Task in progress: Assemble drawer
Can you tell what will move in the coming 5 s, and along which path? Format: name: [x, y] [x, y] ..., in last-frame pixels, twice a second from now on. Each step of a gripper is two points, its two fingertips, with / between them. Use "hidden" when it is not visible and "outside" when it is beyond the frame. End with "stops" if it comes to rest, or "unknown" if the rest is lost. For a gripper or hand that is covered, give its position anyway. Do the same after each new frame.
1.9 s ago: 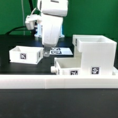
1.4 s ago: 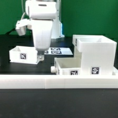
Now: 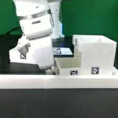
white drawer cabinet: [94, 56] [97, 56] [99, 56] stops
white drawer with knob: [70, 68] [72, 68] [74, 68] [79, 68] [84, 68] [90, 68] [92, 68] stops
gripper: [49, 73]/[46, 64] [51, 73]/[51, 64] [60, 74]/[59, 64] [61, 74]/[59, 65] [70, 74]/[67, 65] [75, 75]/[71, 65] [73, 75]/[68, 66] [46, 66]/[46, 58] [37, 52]/[39, 47] [35, 53]/[41, 47] [23, 49]/[37, 45]

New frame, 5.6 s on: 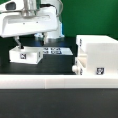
white drawer with knob: [26, 55] [26, 55] [26, 55] [26, 55] [26, 55] [25, 55] [34, 55] [42, 51] [44, 52] [48, 53] [54, 53]
gripper: [22, 48]/[40, 46] [25, 48]/[43, 46] [28, 49]/[46, 48] [30, 55]/[46, 54] [32, 58]/[46, 57] [38, 57]/[40, 57] [44, 56]/[45, 56] [56, 50]/[57, 50] [55, 49]/[56, 49] [53, 50]/[54, 49] [52, 50]/[52, 50]

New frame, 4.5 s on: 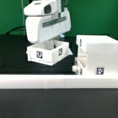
white drawer with knob: [48, 53] [54, 53] [58, 53] [61, 54] [63, 55] [66, 56] [68, 56] [70, 57] [72, 57] stops
gripper: [53, 50]/[54, 49] [52, 50]/[52, 50] [52, 50]/[52, 50] [56, 53]/[56, 52] [56, 54]/[56, 53] [58, 54]/[58, 54] [61, 55]/[61, 54] [62, 55]/[62, 54] [66, 55]/[66, 54] stops

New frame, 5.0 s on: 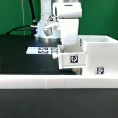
white drawer with knob: [72, 57] [72, 57] [76, 56] [76, 56] [76, 56] [76, 56] [76, 56] [76, 56] [76, 56] [79, 56] [81, 56]
gripper: [66, 55]/[66, 54] [65, 55]/[65, 54] [66, 55]/[66, 54] [67, 55]/[66, 53] [70, 51]/[67, 46] [58, 40]/[55, 36] [50, 41]/[48, 37] [46, 54]/[43, 47] [58, 59]/[54, 52] [60, 60]/[56, 53] [64, 61]/[63, 53]

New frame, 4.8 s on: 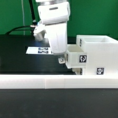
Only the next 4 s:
white drawer cabinet: [99, 56] [99, 56] [99, 56] [99, 56] [99, 56] [101, 55] [99, 56] stops
white drawer with knob: [80, 56] [83, 56] [86, 56] [87, 56] [87, 56] [89, 54] [88, 55] [90, 56] [93, 56]
gripper: [61, 61]/[60, 53] [63, 62]/[61, 53] [67, 63]/[64, 55] [68, 64]/[66, 55] [67, 64]/[65, 55] [72, 58]/[70, 49] [70, 59]/[68, 51] [72, 57]/[68, 49] [79, 58]/[75, 50]

